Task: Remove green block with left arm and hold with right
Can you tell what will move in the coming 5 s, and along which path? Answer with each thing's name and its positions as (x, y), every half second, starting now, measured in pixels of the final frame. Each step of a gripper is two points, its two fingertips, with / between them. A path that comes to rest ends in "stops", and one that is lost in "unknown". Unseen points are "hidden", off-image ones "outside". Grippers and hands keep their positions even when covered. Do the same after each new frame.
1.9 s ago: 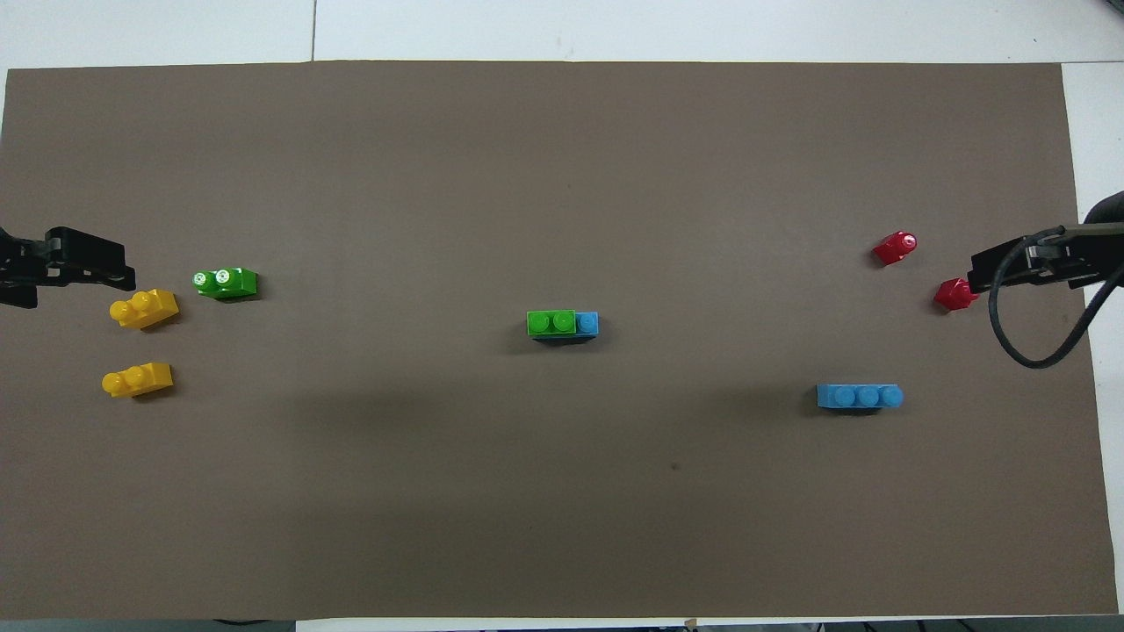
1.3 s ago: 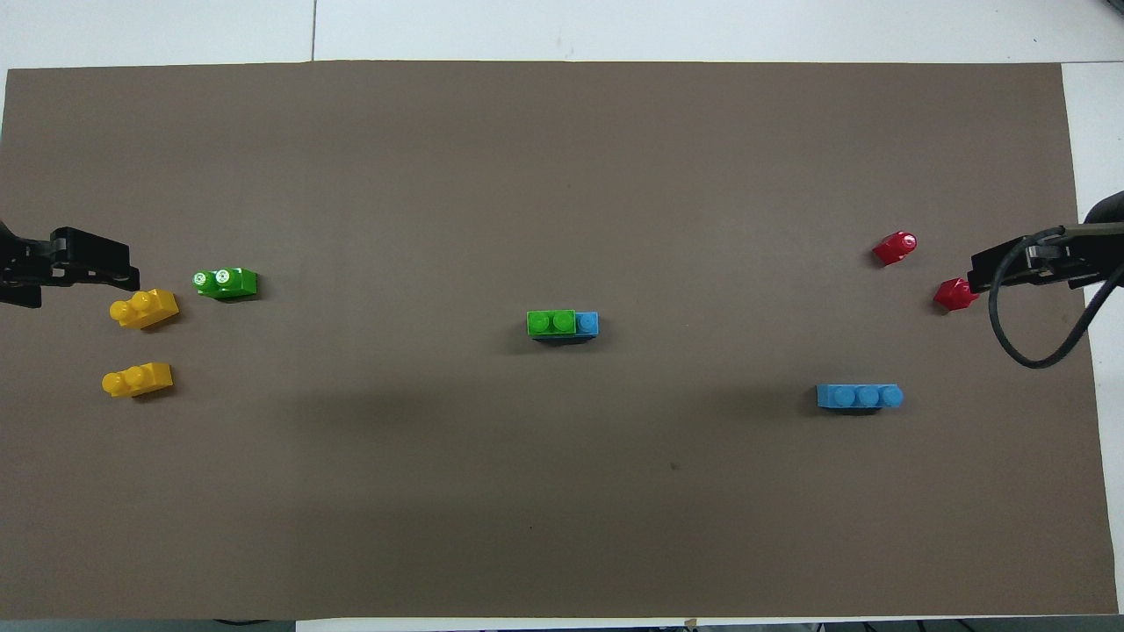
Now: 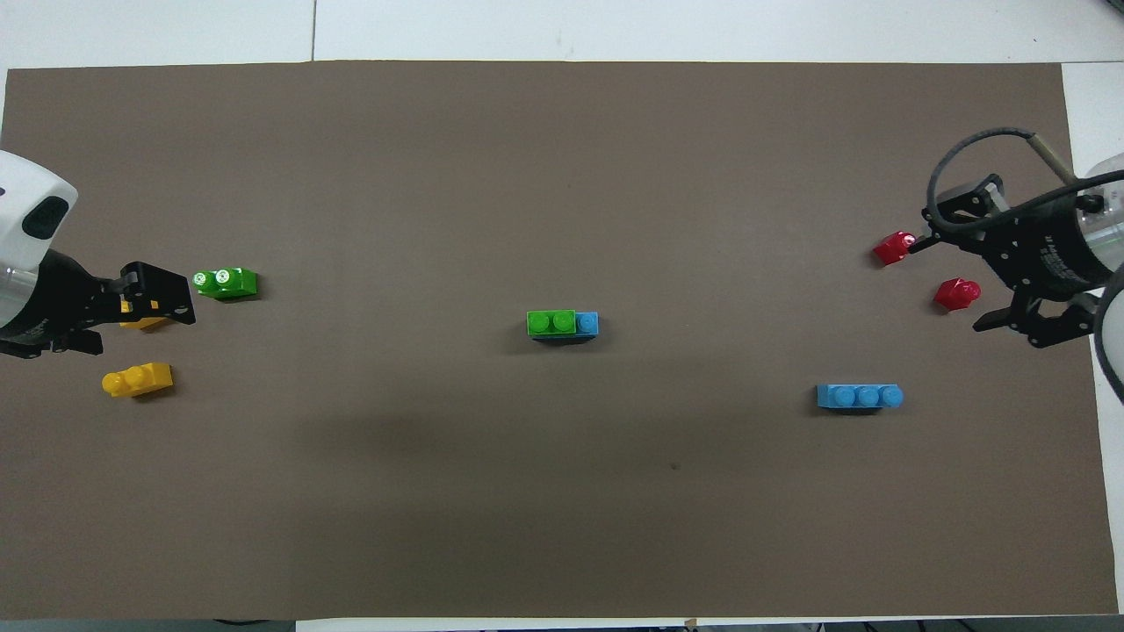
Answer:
robot's left gripper: (186, 313)/(99, 342) (216, 295)/(141, 346) (283, 279)/(234, 350) (307, 266)/(288, 347) (386, 246)/(382, 323) (458, 246)/(464, 318) (510, 224)/(524, 290) (516, 224)/(532, 288) (523, 252)/(536, 314) (526, 268)/(538, 330) (524, 284)/(537, 348)
robot's right gripper: (974, 320)/(914, 248) (884, 338)/(848, 258) (862, 340)/(830, 259) (827, 344)/(794, 262) (811, 352)/(781, 270) (775, 345)/(756, 263) (709, 341)/(697, 263) (685, 334)/(676, 259) (676, 336)/(664, 263) (653, 335)/(640, 266) (641, 341)/(629, 274)

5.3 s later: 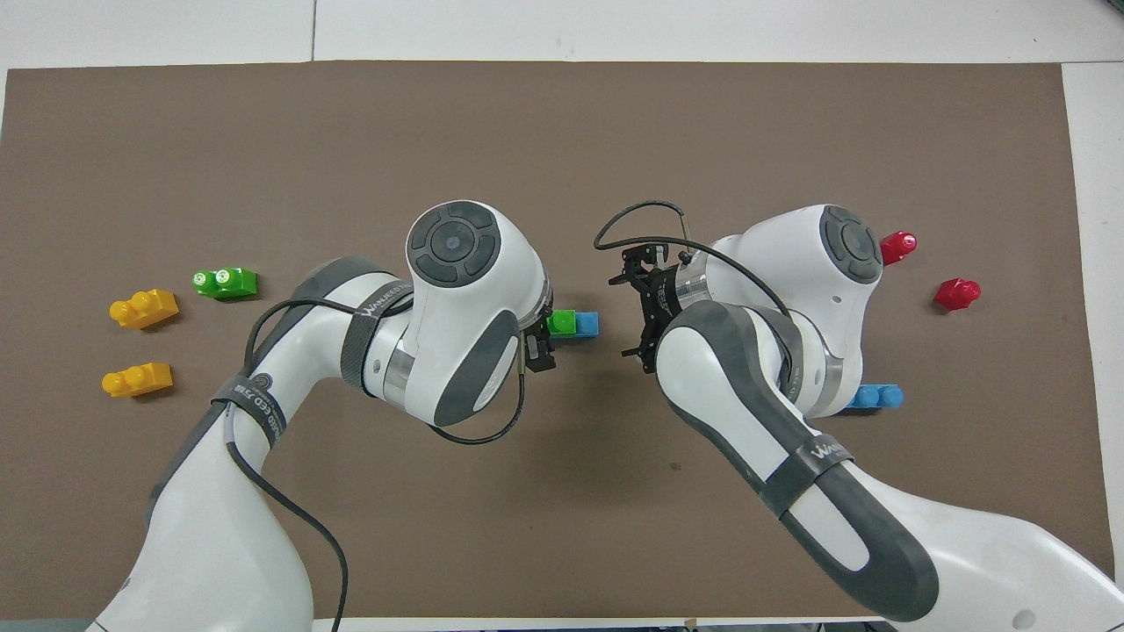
bright green block: (551, 323) (551, 323) (551, 323) (551, 323) (551, 323) (551, 323) hidden hidden hidden (522, 344) (388, 387)
long blue block: (564, 327) (564, 327) (564, 327) (564, 327) (564, 327) (564, 328) (562, 330) (562, 331) (562, 332) (563, 330) (643, 281)
robot's left gripper: (531, 282)/(545, 346) (532, 288)/(545, 351) (534, 287)/(548, 349) (535, 289)/(548, 350) (543, 293)/(555, 354) (551, 299)/(563, 361) (545, 306)/(556, 367) (547, 325)/(551, 348) (543, 321)/(547, 345) (514, 334)/(515, 359) (393, 367)/(384, 392)
robot's right gripper: (628, 349)/(616, 284) (610, 353)/(600, 290) (607, 352)/(597, 291) (595, 356)/(585, 296) (586, 355)/(579, 307) (577, 343)/(574, 320) (577, 341)/(573, 319) (576, 343)/(572, 321) (577, 340)/(574, 318) (579, 336)/(576, 314) (644, 287)/(641, 263)

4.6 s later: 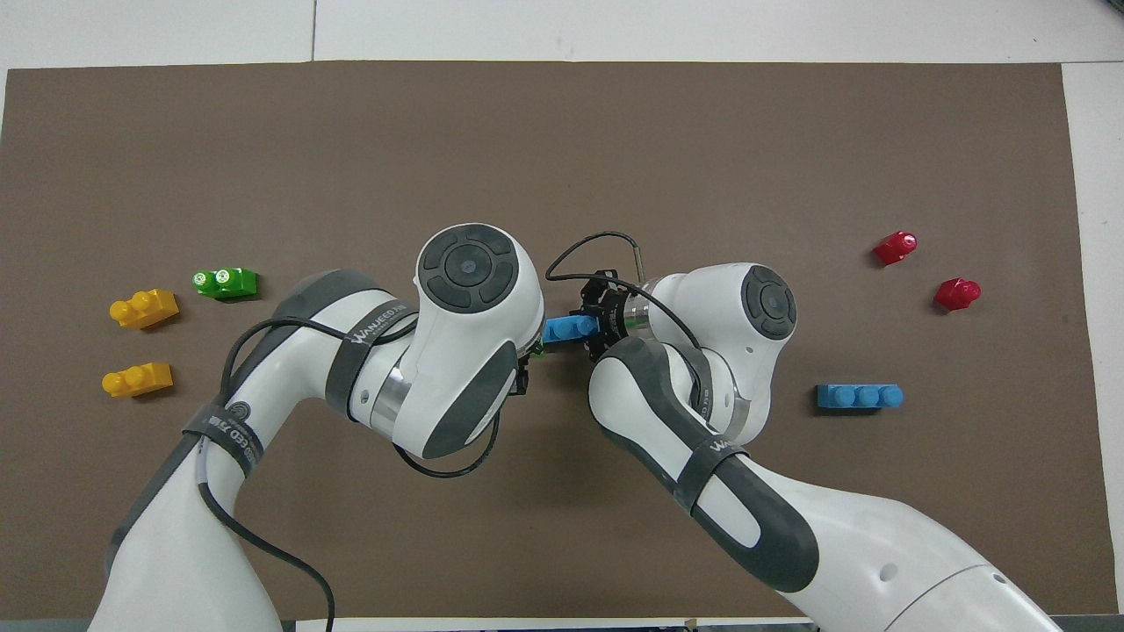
bright green block: (522, 344) (360, 396) (201, 444) (195, 423) (217, 401) (233, 384) (239, 376) stops
long blue block: (564, 328) (660, 274) (770, 277) (818, 300) (825, 306) stops
robot's left gripper: (499, 336)/(498, 362) (368, 377)/(356, 402) (213, 427)/(190, 444) (214, 407)/(190, 417) (236, 386)/(213, 394) (247, 373)/(225, 380) (258, 372)/(233, 378) (263, 358)/(202, 373) (213, 340)/(143, 358) (122, 299)/(42, 324) (131, 282)/(47, 303)
robot's right gripper: (582, 330)/(579, 308) (667, 285)/(663, 260) (780, 287)/(775, 264) (825, 308)/(821, 285) (832, 315)/(828, 293) (836, 318)/(833, 296) (836, 318)/(832, 296) (845, 327)/(838, 278) (859, 306)/(853, 245) (917, 280)/(899, 206) (979, 288)/(923, 230)

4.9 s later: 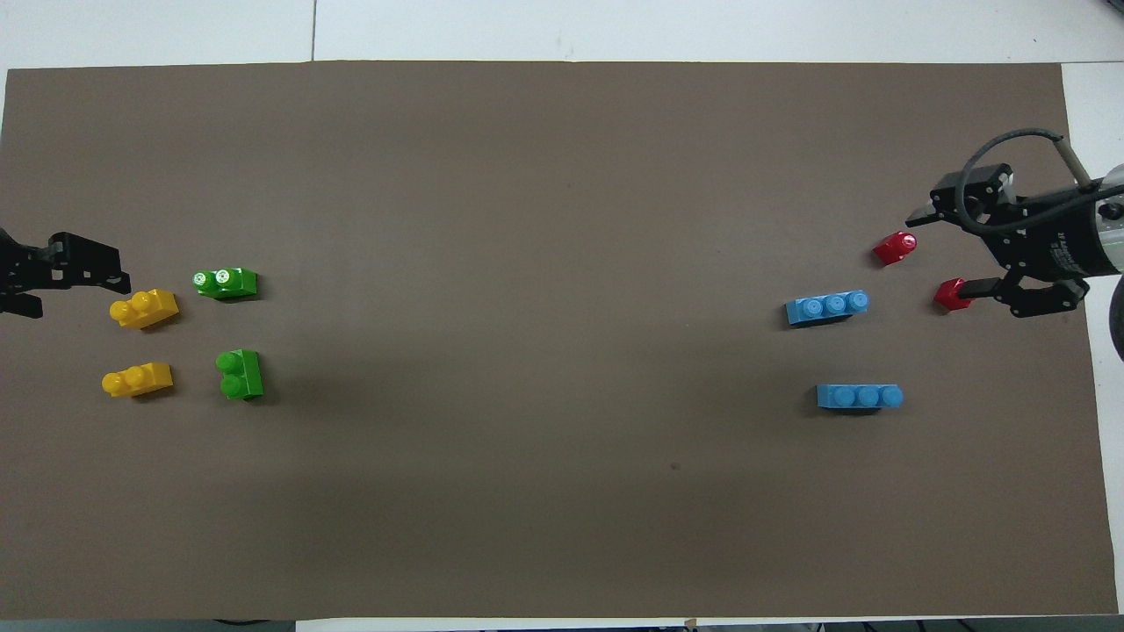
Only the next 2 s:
robot's left gripper: (123, 283)/(39, 305) (148, 284)/(64, 303) (151, 285)/(66, 303) (145, 279)/(58, 298) (140, 275)/(53, 293)
robot's right gripper: (964, 287)/(915, 224) (1028, 285)/(945, 262) (1069, 280)/(977, 273) (1075, 288)/(982, 282) (1084, 287)/(989, 284)

